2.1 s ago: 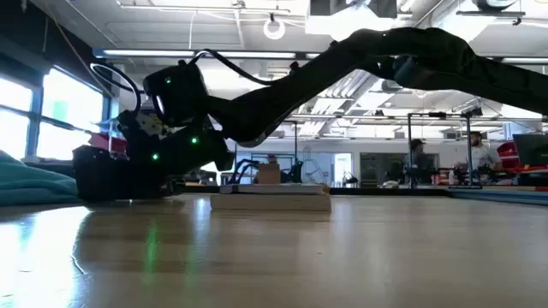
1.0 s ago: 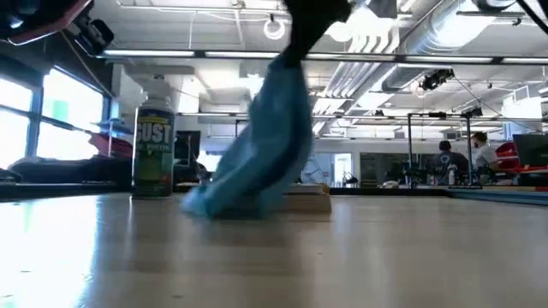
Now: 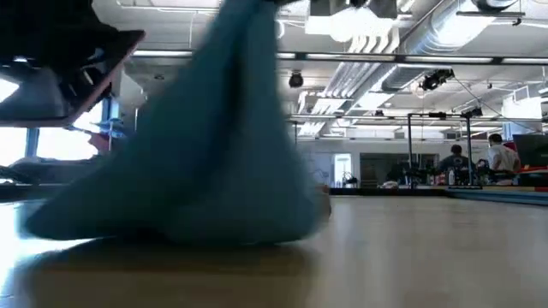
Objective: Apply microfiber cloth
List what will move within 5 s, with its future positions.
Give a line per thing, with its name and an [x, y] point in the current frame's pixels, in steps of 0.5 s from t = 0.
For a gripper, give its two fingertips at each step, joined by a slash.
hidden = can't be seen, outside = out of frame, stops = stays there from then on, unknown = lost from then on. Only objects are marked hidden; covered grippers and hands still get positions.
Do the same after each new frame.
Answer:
blue microfiber cloth: [205, 157] [120, 161] [150, 163] [180, 166] [211, 163] [225, 151] [211, 132] [229, 104] [246, 76] [255, 72] [257, 84]
smartphone in pink case: [56, 75] [43, 98] [74, 128] [106, 158] [132, 170] [135, 150] [143, 128] [168, 101] [192, 73] [198, 55] [191, 43]
left gripper: [45, 53]/[49, 86] [45, 81]/[47, 109] [79, 100]/[75, 125] [113, 118]/[103, 142] [139, 121]/[127, 143] [143, 102]/[132, 125] [144, 86]/[133, 109] [154, 61]/[142, 83] [165, 36]/[151, 56] [168, 22]/[155, 41] [167, 15]/[154, 35]
right gripper: [255, 2]/[245, 0] [223, 51]/[214, 40] [187, 75]/[180, 64] [151, 98]/[146, 88] [152, 105]/[147, 96] [178, 91]/[172, 83] [157, 69]/[151, 62] [169, 41]/[164, 36] [182, 14]/[176, 10] [188, 3]/[182, 0] [190, 3]/[183, 0]

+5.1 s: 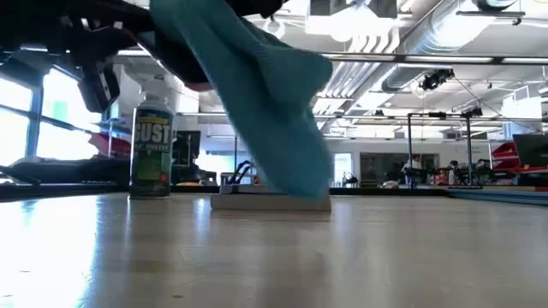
blue microfiber cloth: [258, 86] [254, 75] [250, 63] [252, 72] [244, 83] [221, 61] [209, 53] [194, 50] [187, 68] [180, 87] [184, 89]
smartphone in pink case: [190, 41] [190, 32] [190, 23] [188, 18] [181, 22] [166, 16] [151, 2] [147, 0] hidden hidden hidden
left gripper: [167, 14]/[154, 33] [166, 8]/[154, 27] [165, 3]/[155, 21] [163, 0]/[154, 18] [158, 2]/[150, 20] [150, 2]/[143, 17] [143, 0]/[136, 10] [139, 0]/[133, 9] outside outside outside
right gripper: [190, 3]/[183, 0] outside outside outside [159, 3]/[154, 0] outside outside outside outside outside outside

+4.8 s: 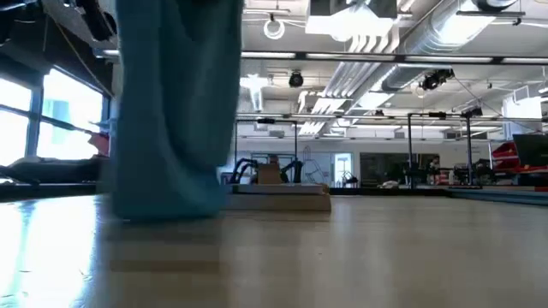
blue microfiber cloth: [176, 98] [197, 75] [219, 52] [223, 57] [226, 56] [237, 33] [190, 45] [208, 35] [219, 33] [234, 32] [218, 26]

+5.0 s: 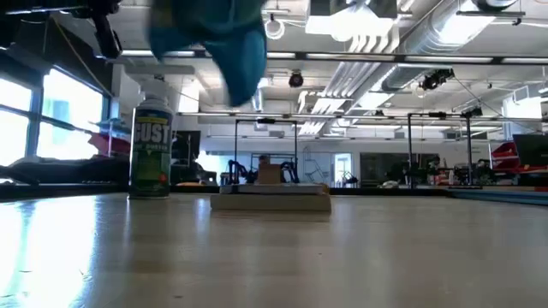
blue microfiber cloth: [218, 26] [278, 49] [265, 77] [252, 92] [239, 106] [227, 121] [228, 142] [229, 163] [202, 158] [156, 146] [240, 102]
smartphone in pink case: hidden hidden hidden hidden hidden [159, 48] [124, 120] [88, 191] [74, 221] stops
right gripper: outside outside outside outside outside outside outside [208, 81]/[200, 72] [209, 56]/[201, 47] [201, 32]/[193, 21] [234, 12]/[227, 6]

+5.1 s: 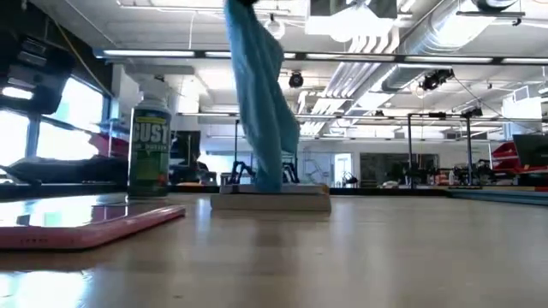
blue microfiber cloth: [263, 90] [125, 172] [101, 185] [91, 188] [93, 192] [102, 189] [116, 182] [129, 175] [144, 175] [160, 179] [173, 180]
smartphone in pink case: [75, 222] [77, 225] [70, 227] [68, 228] [62, 229] [58, 229] [54, 230] [51, 230] stops
right gripper: [245, 5]/[238, 0] [161, 100]/[155, 86] [114, 143]/[109, 129] [94, 165]/[90, 153] [72, 166]/[67, 154] [73, 167]/[67, 156] [90, 168]/[82, 158] [106, 170]/[98, 161] [119, 180]/[109, 171] [128, 195]/[119, 187] [142, 190]/[133, 181]

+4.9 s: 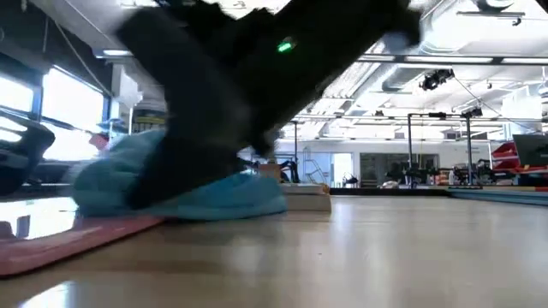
blue microfiber cloth: [172, 182] [176, 169] [178, 192] [159, 192] [158, 192] [154, 189] [139, 182] [147, 185] [170, 194] [202, 187] [177, 193]
right gripper: [136, 208]/[127, 199] [165, 117]/[158, 106] [96, 203]/[88, 193] [77, 203]/[70, 193] [73, 199]/[67, 190] [92, 178]/[83, 166] [118, 147]/[107, 131] [120, 157]/[109, 142] [104, 192]/[98, 184] [196, 180]/[190, 172] [112, 203]/[104, 194]

